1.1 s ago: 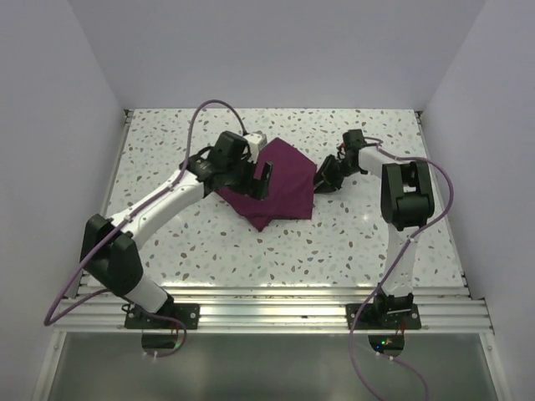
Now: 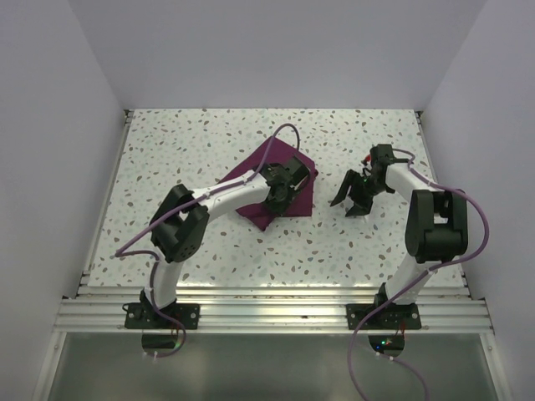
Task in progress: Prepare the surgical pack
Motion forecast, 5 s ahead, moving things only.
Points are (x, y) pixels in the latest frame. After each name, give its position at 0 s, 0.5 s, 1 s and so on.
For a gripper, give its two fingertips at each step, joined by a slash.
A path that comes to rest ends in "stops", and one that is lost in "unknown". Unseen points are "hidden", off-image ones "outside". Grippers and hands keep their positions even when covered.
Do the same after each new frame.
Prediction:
maroon surgical cloth: (273, 183) (273, 182) (273, 182) (273, 182) (273, 182) (272, 182) (270, 182) (267, 182) (264, 181) stops
robot's left gripper: (267, 204)/(276, 211) (273, 204)/(274, 204) (272, 203)/(276, 206) (270, 205)/(276, 209) (272, 208)/(272, 208) (273, 207)/(273, 207) (275, 202)/(275, 202) (276, 198)/(276, 198) stops
robot's right gripper: (332, 205)/(345, 214) (319, 202)/(328, 209) (311, 194)/(320, 201) (311, 193)/(320, 201) (307, 194)/(316, 201) (301, 194)/(308, 199) (292, 194)/(292, 194) (277, 184)/(277, 184) (278, 175)/(278, 175) (289, 158)/(289, 158) (299, 172)/(299, 172)

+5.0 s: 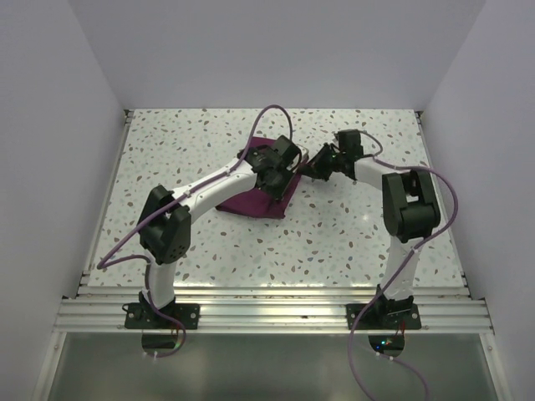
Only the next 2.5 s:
robot's left gripper: (277, 195)/(277, 195) (277, 196)/(277, 196) (278, 195)/(278, 195) (279, 202)/(279, 202) (279, 199)/(288, 203) (288, 194)/(289, 194)
robot's right gripper: (299, 172)/(299, 172) (291, 180)/(291, 180) (264, 188)/(264, 188) (297, 178)/(297, 178) (296, 152)/(296, 152) (289, 161)/(289, 161)

